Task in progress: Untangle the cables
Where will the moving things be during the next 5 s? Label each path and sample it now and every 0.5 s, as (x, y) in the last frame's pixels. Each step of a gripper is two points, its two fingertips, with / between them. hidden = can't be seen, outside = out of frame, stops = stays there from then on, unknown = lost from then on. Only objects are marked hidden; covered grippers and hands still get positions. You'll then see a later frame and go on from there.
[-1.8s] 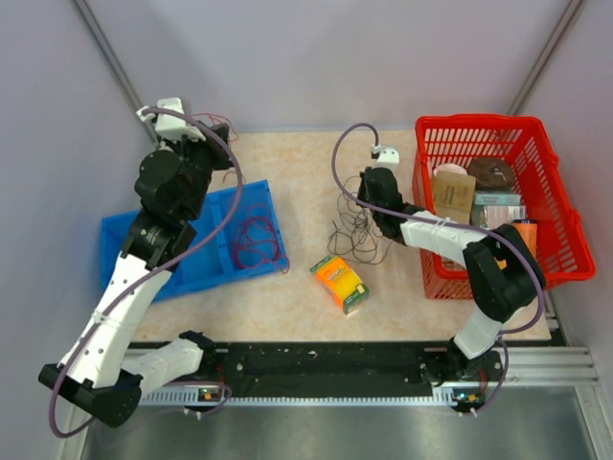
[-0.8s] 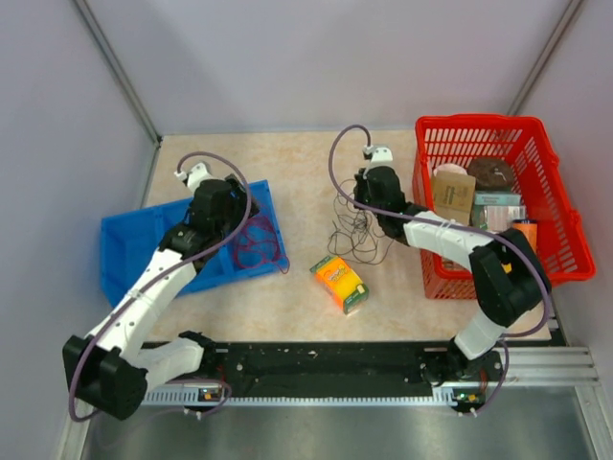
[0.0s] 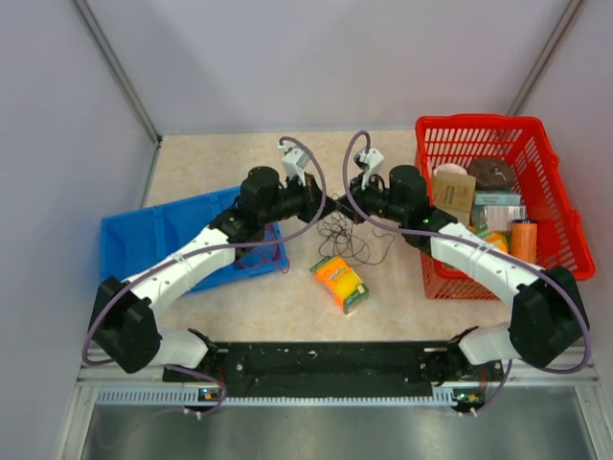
thin black cable: (337, 225) (327, 192) (292, 161) (155, 121) (172, 153) hidden hidden (158, 192) (167, 205) (181, 225) (195, 246)
thin black cable: (340, 235) (331, 220) (320, 224) (311, 250) (312, 291) stops
thin dark brown cable: (362, 246) (360, 245) (351, 250) (344, 257) (340, 264) stops
robot's left gripper: (339, 205)/(339, 205) (327, 156)/(327, 156) (319, 136)/(319, 136) (64, 99)/(64, 99) (172, 110)/(172, 110) (158, 128)/(158, 128) (166, 161)/(166, 161) (160, 143)/(160, 143) (146, 135)/(146, 135) (163, 171)/(163, 171) (165, 222)/(190, 205)
robot's right gripper: (333, 203)/(333, 203) (330, 201)/(342, 194) (340, 189)/(341, 189) (363, 197)/(365, 197) (302, 225)/(320, 209) (310, 216)/(329, 202) stops

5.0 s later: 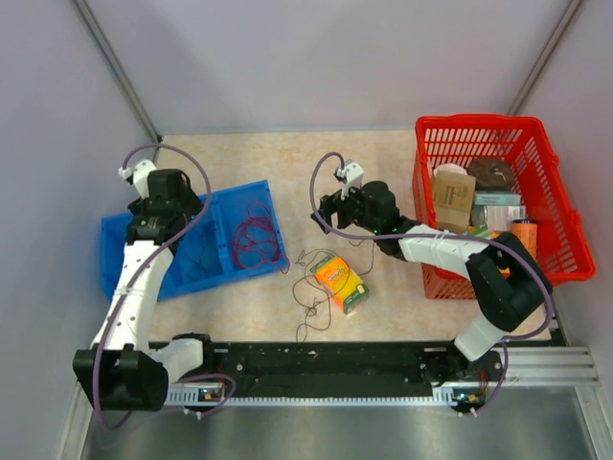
thin black cable: (312, 291) (312, 291) (312, 291) (315, 285) (320, 260) (324, 220) (289, 186) (209, 165) (178, 157) (168, 150) (136, 148)
thin dark brown cable: (340, 264) (340, 264) (340, 264) (340, 264) (340, 263) (339, 261) (335, 259) (329, 255) (306, 249) (284, 229) (304, 214)
robot's left gripper: (165, 223)/(189, 205) (267, 222)/(279, 220) (258, 217)/(271, 217) (258, 218)/(274, 218) (292, 207)/(309, 213) (336, 206)/(352, 217) (325, 191)/(325, 191) (162, 106)/(162, 106) (160, 83)/(160, 83) (141, 88)/(141, 88) (121, 104)/(121, 104)
robot's right gripper: (313, 214)/(333, 201) (310, 233)/(322, 221) (303, 253)/(310, 245) (310, 257)/(310, 257) (324, 161)/(324, 161) (328, 138)/(328, 138) (331, 140)/(340, 140) (323, 195)/(341, 188) (283, 255)/(291, 234) (267, 234)/(270, 231) (314, 206)/(314, 206)

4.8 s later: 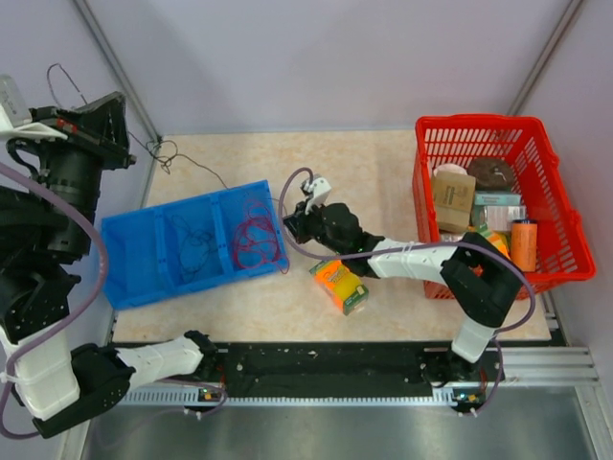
thin black cable: (148, 144) (135, 172) (197, 250) (197, 252) hidden (197, 252) stops
thin dark brown cable: (280, 211) (339, 219) (337, 220) (336, 218) (337, 208) (320, 203) (309, 199) (242, 173) (174, 147) (124, 137) (115, 153)
robot's left gripper: (123, 92)/(123, 92) (142, 145)/(142, 145) (192, 211)/(192, 211) (192, 227)/(215, 208) (304, 214)/(325, 225) (315, 197)/(337, 210) (301, 187)/(329, 196) (316, 177)/(316, 177) (142, 124)/(142, 124) (126, 188)/(126, 188) (113, 209)/(113, 209)
robot's right gripper: (284, 218)/(284, 218) (357, 199)/(357, 199) (357, 203)/(357, 203) (351, 203)/(351, 203) (336, 174)/(336, 174) (325, 175)/(325, 175) (326, 173)/(326, 173) (338, 169)/(349, 170) (340, 195)/(363, 192) (331, 213)/(353, 204) (331, 213)/(354, 202)

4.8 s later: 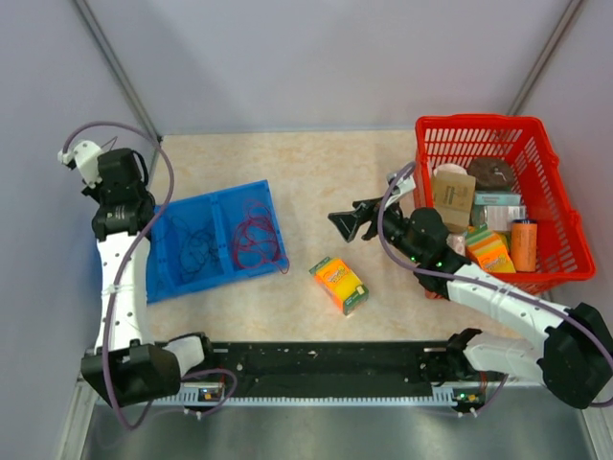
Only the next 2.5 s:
robot's left gripper: (112, 198)/(112, 198) (133, 241)/(133, 241) (115, 250)/(115, 250) (122, 259)/(134, 228) (202, 203)/(228, 188) (268, 173)/(288, 193)
robot's right gripper: (331, 213)/(353, 202) (332, 213)/(355, 202) (331, 214)/(354, 204) (330, 216)/(353, 205) (332, 215)/(357, 206) (410, 190)/(447, 183)

